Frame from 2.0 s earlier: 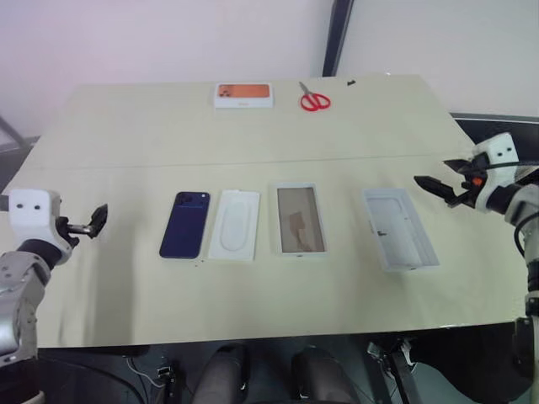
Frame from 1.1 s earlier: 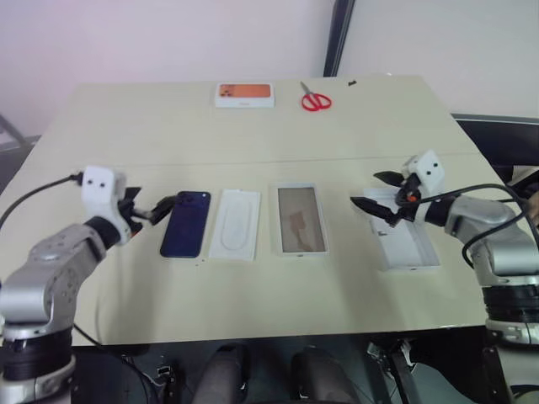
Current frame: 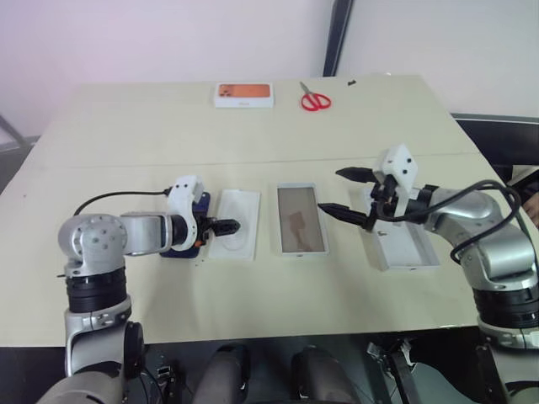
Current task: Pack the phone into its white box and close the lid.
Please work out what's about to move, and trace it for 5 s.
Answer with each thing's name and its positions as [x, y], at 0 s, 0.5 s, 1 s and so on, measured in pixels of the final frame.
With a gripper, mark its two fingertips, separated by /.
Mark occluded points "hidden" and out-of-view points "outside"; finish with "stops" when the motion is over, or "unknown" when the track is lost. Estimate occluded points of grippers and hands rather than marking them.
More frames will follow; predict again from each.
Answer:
white insert tray: [235, 225] [246, 223] [250, 180] [300, 210] [298, 215] [295, 215] [293, 216] [299, 216] [305, 216] stops
left gripper: [240, 225]/[232, 229] [232, 222]/[228, 234] [234, 180]/[232, 183] [285, 207]/[283, 210] [299, 205]/[285, 210] [253, 209]/[234, 198] [224, 229]/[199, 204] [225, 240]/[205, 213] [227, 251]/[211, 221] [227, 263]/[212, 230] [229, 276]/[216, 240]
right gripper: [318, 205]/[335, 172] [320, 217]/[337, 184] [329, 222]/[344, 189] [339, 222]/[355, 189] [335, 219]/[353, 185] [313, 210]/[318, 195] [294, 202]/[294, 197] [296, 204]/[296, 200] [298, 207]/[298, 203] [302, 248]/[303, 225] [305, 268]/[307, 242]

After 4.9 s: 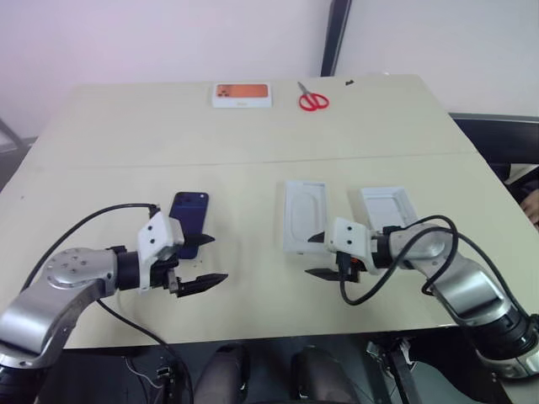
dark blue phone: [185, 225] [185, 225] [185, 225] [185, 225] [187, 225] [193, 224] [199, 224] [205, 225] [210, 227] stops
white insert tray: [305, 216] [306, 221] [278, 237] stops
white box base with brown interior: [305, 218] [306, 222] [278, 238] stops
left gripper: [228, 274]/[216, 239] [231, 280]/[219, 242] [220, 277]/[205, 243] [193, 239]/[169, 216] [176, 220]/[152, 212] [187, 219]/[175, 218] [198, 218]/[195, 221] [199, 221]/[197, 224] [200, 224]/[198, 227] [203, 225]/[200, 229] [193, 227]/[191, 230]
right gripper: [305, 271]/[307, 240] [305, 258]/[306, 252] [281, 277]/[282, 272] [264, 238]/[265, 230] [240, 220]/[241, 217] [225, 225]/[225, 222] [213, 230]/[213, 226] [221, 226]/[221, 221] [228, 221]/[228, 217] [230, 230]/[229, 225] [230, 229]/[229, 225]

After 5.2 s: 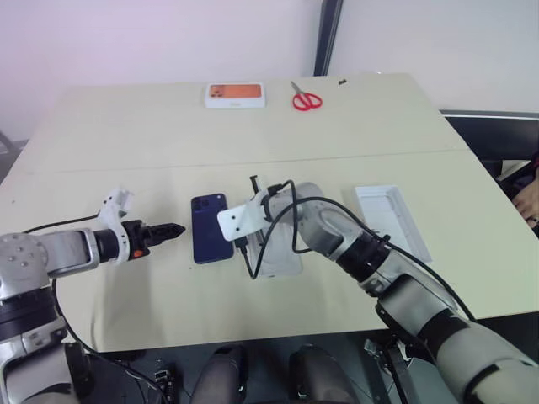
dark blue phone: [212, 228] [211, 228] [203, 231] [196, 234] [196, 234] [196, 234] [197, 231] [196, 226] [198, 218] [212, 201] [237, 215]
left gripper: [185, 227]/[184, 231] [189, 226]/[187, 229] [199, 227]/[195, 231] [214, 229]/[206, 235] [202, 226]/[194, 232] [195, 223]/[187, 229] [206, 223]/[198, 230] [210, 227]/[206, 232] [204, 222]/[202, 226] [218, 204]/[215, 210] [243, 216]/[239, 222]
right gripper: [231, 226]/[229, 222] [227, 237]/[226, 233] [222, 239]/[220, 235] [216, 241]/[214, 237] [216, 242]/[214, 237] [216, 243]/[214, 238] [216, 244]/[214, 239] [216, 240]/[214, 236] [227, 224]/[227, 220] [273, 216]/[273, 213] [288, 216]/[289, 213]

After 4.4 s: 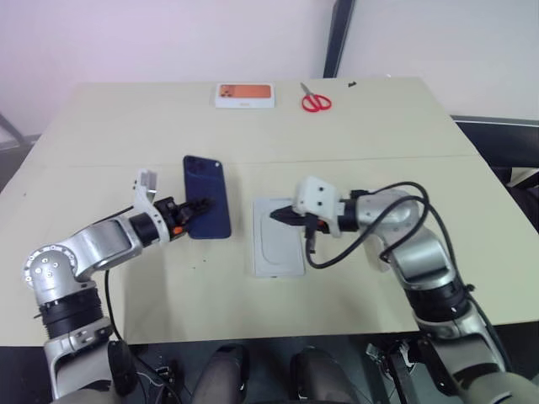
dark blue phone: [206, 198] [232, 212] [258, 226] [275, 235] [271, 237] [270, 238] [272, 238] [275, 237] [291, 239] [316, 242] [322, 243]
white insert tray: [278, 237] [278, 237] [278, 237] [276, 236] [271, 238] [270, 238] [272, 238] [275, 237] [291, 239] [316, 242] [322, 243]
white box base with brown interior: [278, 238] [278, 238] [278, 238] [276, 238] [271, 239] [270, 240] [272, 239] [275, 239] [291, 240] [316, 243] [322, 245]
left gripper: [213, 202]/[210, 207] [238, 214]/[234, 220] [264, 226]/[259, 232] [281, 232]/[269, 242] [252, 241]/[245, 247] [230, 244]/[227, 246] [239, 246]/[237, 246] [248, 248]/[247, 245] [269, 251]/[268, 248] [293, 253]/[292, 250] [299, 255]/[298, 251]
right gripper: [269, 216]/[270, 213] [285, 216]/[286, 213] [300, 216]/[301, 214] [309, 217]/[310, 214] [310, 218]/[311, 216] [308, 222]/[309, 220] [305, 231]/[305, 228] [301, 240]/[301, 236] [316, 243]/[316, 238] [340, 246]/[340, 242] [347, 248]/[347, 244]

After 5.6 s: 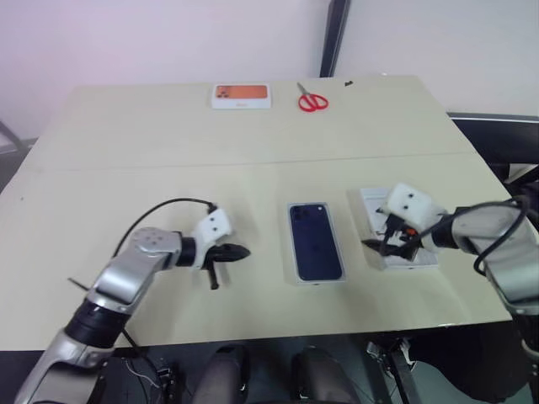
white box lid with blue phone picture: [399, 229] [399, 229] [399, 229] [387, 211] [291, 202] [268, 226] [286, 235] [298, 240] [300, 240] [312, 240] [321, 240]
left gripper: [250, 254]/[249, 251] [206, 241]/[205, 237] [265, 247]/[264, 244] [259, 236]/[258, 233] [229, 210]/[228, 207] [242, 211]/[241, 208] [273, 222]/[273, 219] [277, 227]/[276, 224] [276, 239]/[275, 236] [285, 245]/[284, 242] [293, 244]/[292, 241]
right gripper: [361, 242]/[376, 210] [360, 227]/[370, 231] [365, 229]/[371, 232] [360, 213]/[364, 215] [281, 196]/[285, 199] [272, 209]/[279, 209] [315, 206]/[325, 201] [343, 214]/[347, 209] [334, 229]/[336, 226] [337, 235]/[338, 231] [345, 237]/[346, 233]

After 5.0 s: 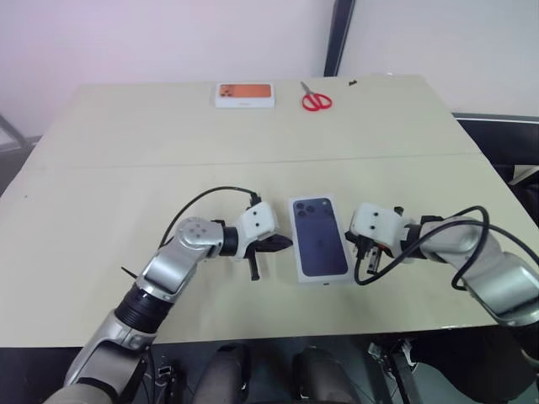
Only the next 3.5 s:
left gripper: [293, 244]/[292, 241] [295, 244]/[294, 241] [285, 246]/[284, 243] [267, 250]/[266, 247] [268, 237]/[267, 234] [301, 225]/[300, 221] [260, 214]/[259, 210] [220, 203]/[218, 199]
right gripper: [345, 237]/[346, 233] [349, 243]/[350, 239] [348, 245]/[349, 242] [345, 246]/[346, 243] [343, 253]/[344, 251] [341, 269]/[342, 266] [350, 228]/[351, 225] [358, 186]/[360, 183]

